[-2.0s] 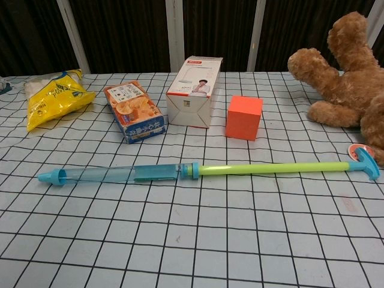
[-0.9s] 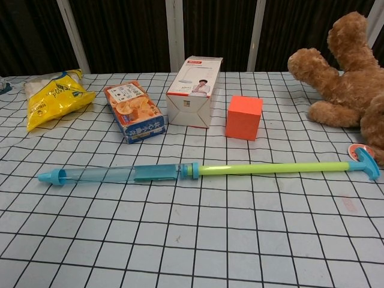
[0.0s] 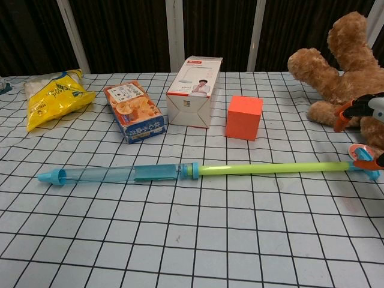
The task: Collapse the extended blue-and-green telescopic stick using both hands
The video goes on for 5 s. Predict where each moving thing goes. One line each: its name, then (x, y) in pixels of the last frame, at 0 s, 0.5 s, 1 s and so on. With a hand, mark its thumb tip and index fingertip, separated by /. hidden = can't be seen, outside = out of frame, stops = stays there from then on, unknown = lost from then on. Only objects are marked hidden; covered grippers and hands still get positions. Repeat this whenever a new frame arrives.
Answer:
left robot hand: outside outside outside outside outside outside outside (0, 175)/(10, 140) (47, 185)/(59, 161) (62, 182)/(68, 165) (58, 182)/(61, 169)
right robot hand: (353, 163)/(337, 131) (346, 170)/(335, 148) (342, 175)/(335, 157) (342, 176)/(337, 160) (343, 173)/(341, 162) (345, 172)/(343, 161) (347, 171)/(345, 160) (349, 171)/(347, 160) (349, 169)/(347, 158) stops

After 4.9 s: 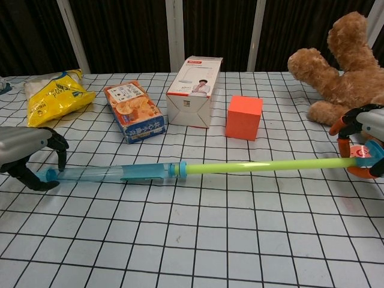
blue-and-green telescopic stick: (208, 168) (206, 163) (206, 162) (206, 158) (198, 156) (189, 159) (188, 162) (191, 164) (193, 187) stops
left robot hand: (59, 183)/(61, 170) (56, 176)/(59, 164) (61, 174)/(64, 161) (69, 166)/(73, 153) (75, 161)/(79, 149) (80, 163)/(84, 150) (86, 166)/(90, 152) (91, 169)/(95, 155) (90, 179)/(105, 141) (70, 178)/(91, 127) outside
right robot hand: (347, 169)/(346, 158) (347, 166)/(345, 155) (338, 165)/(335, 152) (326, 165)/(324, 152) (302, 167)/(300, 153) (278, 172)/(278, 158) (273, 173)/(272, 159) (274, 173)/(273, 159) (286, 173)/(266, 128) (322, 168)/(295, 111) outside

